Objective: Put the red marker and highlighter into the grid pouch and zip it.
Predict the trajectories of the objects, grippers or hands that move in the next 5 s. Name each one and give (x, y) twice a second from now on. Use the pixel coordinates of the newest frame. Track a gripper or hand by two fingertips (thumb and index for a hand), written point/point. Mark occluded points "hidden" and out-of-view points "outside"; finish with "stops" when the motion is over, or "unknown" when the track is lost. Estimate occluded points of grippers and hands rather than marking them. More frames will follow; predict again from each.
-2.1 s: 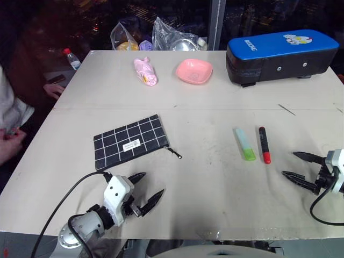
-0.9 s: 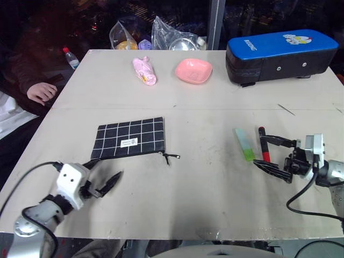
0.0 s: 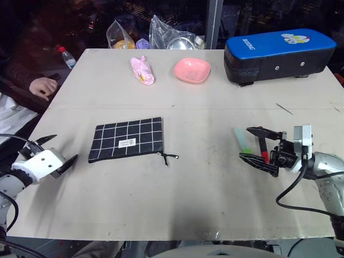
black grid zipper pouch: (129, 139) (142, 137) (148, 140) (153, 139) (162, 132) (169, 124) (177, 114) (182, 107) (187, 103) (205, 102) (210, 110)
left gripper: (57, 135)/(78, 154) (95, 130)/(108, 152) (119, 136)/(125, 160) (131, 137)/(133, 161) (144, 132)/(149, 156) (148, 122)/(157, 144) (159, 110)/(167, 131) (168, 107)/(173, 121) (175, 110)/(177, 115) (184, 111)/(185, 113) (189, 120)/(190, 123)
right gripper: (246, 128)/(239, 154) (247, 129)/(239, 155) (251, 131)/(244, 157) (251, 130)/(244, 156) (250, 130)/(243, 156) (250, 129)/(243, 154) (250, 129)/(242, 154) (250, 128)/(242, 153) (250, 125)/(240, 148) (249, 108)/(232, 125) (244, 97)/(228, 106)
human hand on the right: (48, 100)/(50, 95) (51, 98)/(53, 94) (53, 99)/(57, 95) (54, 100)/(59, 94) (55, 101)/(60, 95) (57, 100)/(63, 95) (54, 100)/(60, 96) (53, 100)/(60, 96) (53, 100)/(60, 96) (49, 102)/(57, 97) (50, 101)/(57, 96)

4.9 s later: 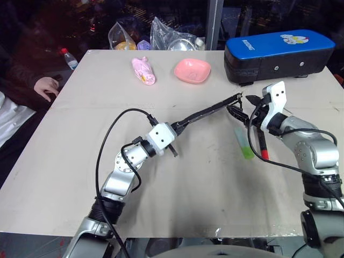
left gripper: (189, 120)/(190, 122) (190, 123)/(191, 125) (193, 124)/(194, 126) (195, 125)/(196, 128) (197, 127)/(198, 129) (197, 127)/(198, 129) (197, 123)/(198, 125) (195, 120)/(196, 123) (193, 119)/(194, 122) (193, 119)/(194, 121) (186, 119)/(187, 121)
right gripper: (246, 96)/(227, 107) (237, 100)/(233, 104) (232, 113)/(231, 115) (220, 121)/(220, 123) (206, 128)/(206, 131) (198, 133)/(197, 138) (207, 130)/(204, 143) (229, 127)/(224, 144) (224, 114)/(219, 125) (205, 117)/(204, 121) (219, 91)/(213, 121)
human hand on the right: (50, 101)/(57, 96) (50, 101)/(57, 96) (50, 101)/(56, 96) outside outside outside outside (9, 114)/(4, 122) (8, 117)/(6, 128) (2, 119)/(5, 131) (9, 117)/(12, 128)
human hand on the left: outside outside outside outside outside outside outside outside outside (1, 121)/(8, 126) (4, 120)/(14, 123)

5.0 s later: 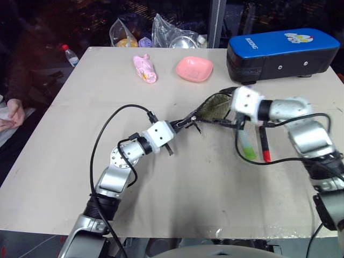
black grid zipper pouch: (211, 109) (204, 108) (206, 108) (209, 108) (214, 108) (216, 113) (218, 110) (217, 109) (219, 109) (222, 109) (223, 110)
green highlighter: (245, 144) (243, 142) (243, 136) (247, 109) (221, 109) (222, 114) (221, 111) (221, 111) (223, 112) (225, 111) (226, 111)
red and black marker: (264, 145) (264, 145) (279, 145) (288, 147) (282, 145) (282, 145) (282, 145) (282, 136) (268, 119) (235, 108) (224, 113)
left gripper: (186, 119)/(187, 121) (181, 118)/(182, 120) (183, 118)/(184, 120) (186, 118)/(187, 120) (192, 117)/(193, 119) (194, 117)/(195, 119) (193, 117)/(195, 119) (191, 113)/(193, 116) (193, 113)/(195, 116) (197, 114)/(199, 117) (198, 116)/(200, 118)
right gripper: (219, 91)/(213, 121) (250, 141)/(236, 150) (251, 140)/(243, 148) (256, 109)/(250, 120) (227, 99)/(225, 111) (225, 84)/(221, 117) (290, 134)/(273, 141) (289, 141)/(279, 147) (278, 121)/(273, 127) (247, 101)/(246, 108) (223, 89)/(220, 116)
human hand on the right: (9, 117)/(12, 128) (10, 117)/(12, 127) (10, 116)/(12, 127) (10, 116)/(12, 127) (7, 118)/(10, 129) (12, 114)/(15, 125) (11, 116)/(13, 127) (8, 116)/(13, 127) (2, 116)/(12, 127) (2, 116)/(12, 127) (1, 119)/(6, 129)

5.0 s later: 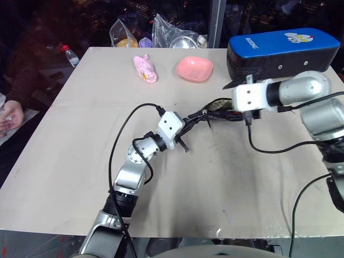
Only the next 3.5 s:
black grid zipper pouch: (223, 110) (223, 110) (221, 107) (223, 109) (221, 108) (219, 109) (212, 112) (201, 125)
left gripper: (198, 116)/(200, 118) (198, 116)/(200, 118) (199, 116)/(201, 118) (199, 116)/(201, 118) (199, 116)/(201, 119) (197, 115)/(199, 118) (187, 117)/(192, 123) (168, 134)/(183, 153)
right gripper: (223, 89)/(220, 116) (222, 118)/(214, 137) (201, 118)/(197, 128) (202, 114)/(202, 117) (220, 107)/(220, 110) (254, 99)/(254, 103) (258, 108)/(255, 112) (275, 123)/(261, 136)
human hand on the right: (1, 119)/(6, 129) (2, 132)/(2, 139) (1, 133)/(1, 141) (2, 129)/(2, 138) (1, 118)/(6, 129) (2, 116)/(8, 126) (1, 117)/(7, 127) (1, 117)/(5, 128)

